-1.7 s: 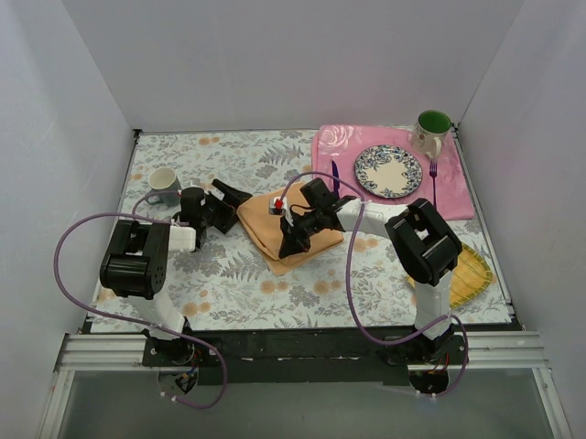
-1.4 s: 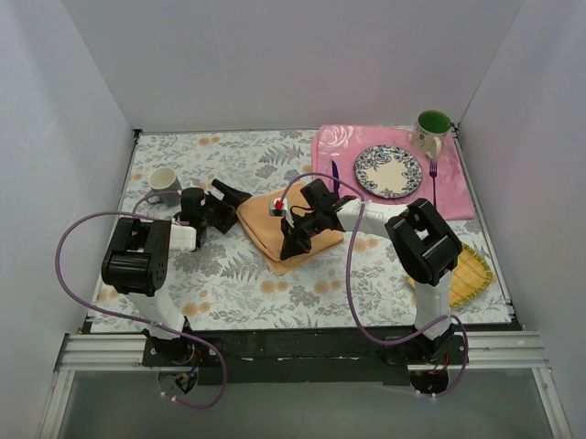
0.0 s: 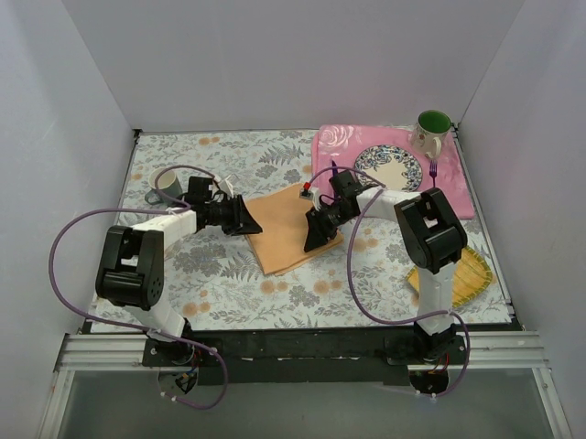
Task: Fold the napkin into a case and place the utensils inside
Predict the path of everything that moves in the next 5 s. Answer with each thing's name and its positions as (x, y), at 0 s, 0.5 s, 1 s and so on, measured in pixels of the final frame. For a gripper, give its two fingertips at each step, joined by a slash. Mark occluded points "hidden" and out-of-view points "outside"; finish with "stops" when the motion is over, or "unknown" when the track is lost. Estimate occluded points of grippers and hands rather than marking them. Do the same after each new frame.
orange cloth napkin: (291, 229) (283, 238) (283, 238) (281, 238) (282, 239) (282, 241) (283, 244) (284, 248) stops
robot's left gripper: (259, 231)/(262, 229) (241, 223)/(245, 224) (259, 262)/(262, 273) (256, 269)/(258, 277) (261, 247)/(269, 276) (258, 267)/(270, 252) (249, 271)/(256, 249) (240, 210)/(246, 200) (241, 212)/(245, 206) (240, 224)/(244, 218) (240, 222)/(244, 216)
robot's right gripper: (304, 249)/(307, 246) (283, 267)/(286, 265) (316, 261)/(320, 261) (320, 273)/(322, 273) (312, 254)/(319, 254) (284, 253)/(292, 256) (288, 263)/(295, 265) (269, 231)/(270, 230) (266, 253)/(266, 253) (268, 261)/(269, 261) (266, 243)/(267, 242)

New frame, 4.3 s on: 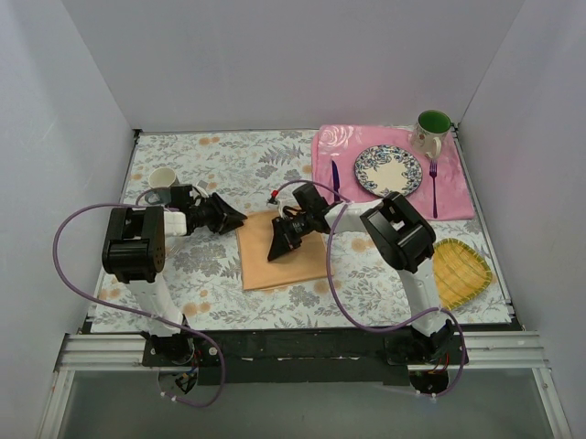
robot's left gripper: (242, 222)/(246, 216) (240, 225)/(244, 220) (232, 217)/(241, 209) (230, 222)/(240, 212) (235, 220)/(243, 211) (231, 221)/(239, 211) (235, 212)/(238, 209) (236, 214)/(241, 208) (231, 219)/(241, 208) (218, 205)/(230, 191) (255, 216)/(264, 200)
robot's right gripper: (268, 259)/(269, 259) (267, 260)/(268, 260) (280, 228)/(281, 227) (281, 247)/(283, 246) (280, 249)/(281, 248) (279, 249)/(280, 248) (280, 249)/(281, 249) (278, 247)/(280, 246) (279, 248)/(280, 247) (275, 246)/(278, 244) (268, 231)/(275, 229)

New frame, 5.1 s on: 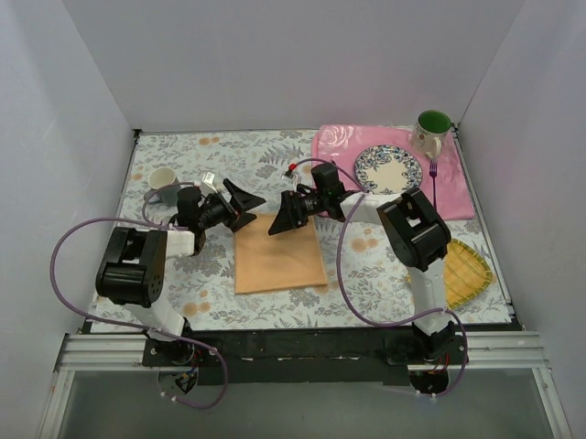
orange cloth napkin: (278, 253) (278, 253) (277, 259) (276, 264) (275, 268) stops
robot's left gripper: (255, 216)/(264, 199) (241, 219)/(250, 200) (233, 219)/(240, 200) (214, 203)/(221, 196) (232, 227)/(243, 224) (236, 226)/(247, 224) (237, 227)/(247, 224) (244, 225)/(246, 224) stops
robot's right gripper: (269, 232)/(276, 231) (273, 239)/(280, 238) (272, 244)/(279, 242) (272, 244)/(279, 244) (305, 240)/(313, 236) (312, 242)/(323, 236) (301, 240)/(308, 238) (301, 237)/(302, 236) (287, 254)/(291, 249) (293, 246)/(303, 235) (296, 243)/(309, 232)

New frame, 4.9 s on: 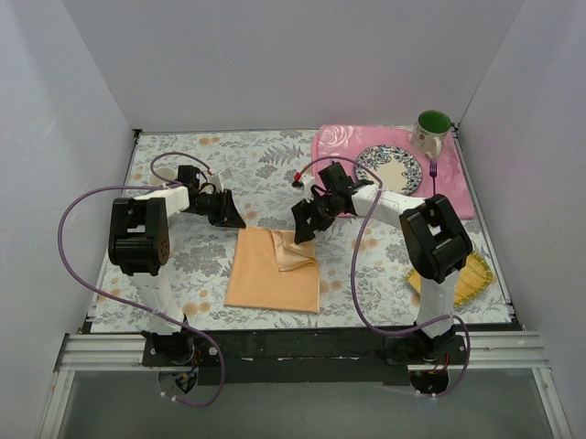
robot's right gripper: (296, 242)/(309, 231) (295, 240)/(310, 230) (299, 237)/(316, 226) (301, 241)/(318, 230) (294, 242)/(306, 237) (295, 243)/(304, 240) (300, 253)/(309, 243) (300, 250)/(309, 238) (305, 239)/(305, 239) (299, 247)/(299, 247) (295, 262)/(298, 250)

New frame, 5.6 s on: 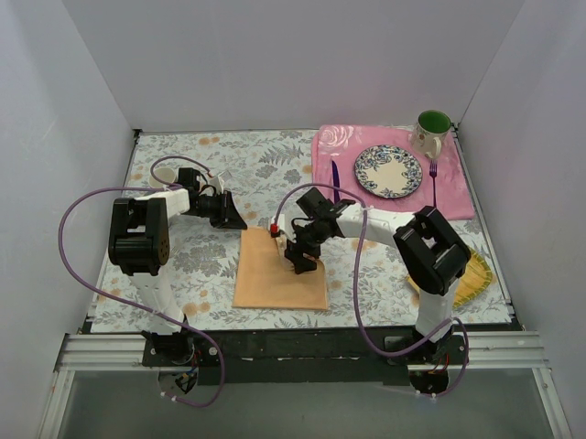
robot's left gripper: (246, 227)/(248, 226) (246, 227)/(248, 226) (243, 228)/(250, 226) (246, 225)/(249, 224) (247, 224)/(250, 223) (247, 224)/(250, 223) (246, 217)/(250, 217) (246, 218)/(251, 217) (247, 213)/(248, 213) (245, 212)/(251, 215) (248, 218)/(250, 218)
robot's right gripper: (296, 273)/(296, 255) (297, 264)/(297, 262) (301, 249)/(301, 249) (303, 247)/(303, 245) (302, 249)/(306, 237) (303, 246)/(306, 235) (306, 239)/(308, 233) (306, 236)/(308, 231) (308, 230)/(308, 230) stops

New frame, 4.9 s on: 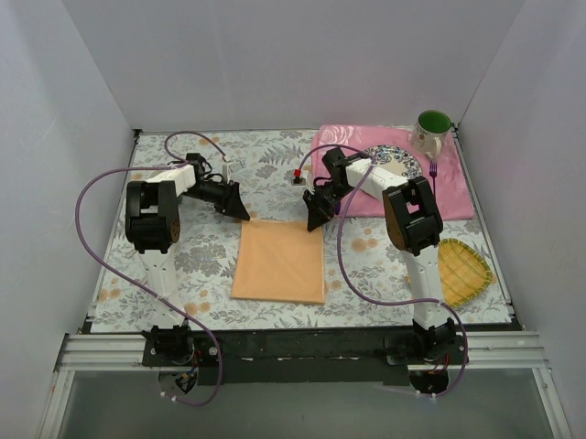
robot's left gripper: (247, 217)/(250, 218) (248, 216)/(249, 217) (245, 214)/(246, 215) (244, 219)/(245, 222) (236, 219)/(244, 224) (252, 240)/(259, 233) (248, 245)/(255, 235) (235, 195)/(244, 199) (236, 209)/(241, 229) (249, 218)/(249, 239) (251, 212)/(251, 236)
robot's right gripper: (308, 229)/(308, 229) (308, 227)/(308, 227) (308, 226)/(308, 226) (305, 232)/(305, 232) (304, 228)/(304, 228) (305, 231)/(305, 231) (306, 232)/(306, 232) (306, 240)/(306, 240) (301, 253)/(301, 253) stops

